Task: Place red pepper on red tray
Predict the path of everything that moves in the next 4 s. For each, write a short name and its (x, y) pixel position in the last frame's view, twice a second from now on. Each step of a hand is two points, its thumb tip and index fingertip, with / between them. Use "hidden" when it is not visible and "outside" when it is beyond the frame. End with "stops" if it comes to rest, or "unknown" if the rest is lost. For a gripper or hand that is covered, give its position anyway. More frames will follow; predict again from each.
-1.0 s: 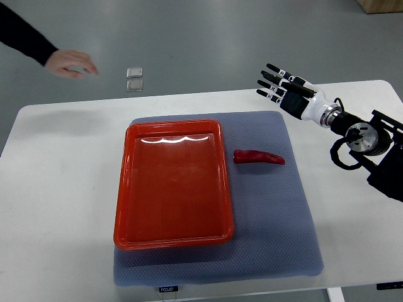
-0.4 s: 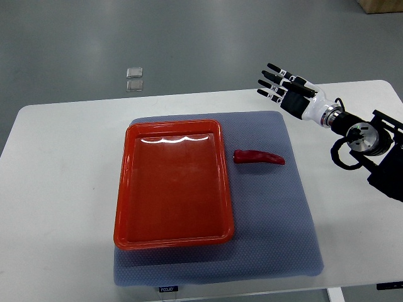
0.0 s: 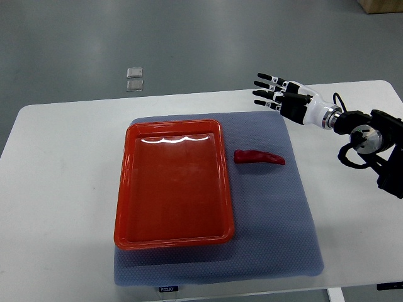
red pepper: (258, 157) (258, 157) (258, 157) (258, 158) (249, 149) (238, 138) (179, 169) (181, 186) (181, 186)
white and black robot hand (right): (275, 98)/(258, 75) (276, 141)/(258, 105) (267, 170)/(241, 137) (262, 165)/(248, 149) (253, 155)/(241, 142) (242, 143)/(231, 131) (186, 172)/(172, 163) (195, 181)/(159, 151) (230, 127)/(206, 97)

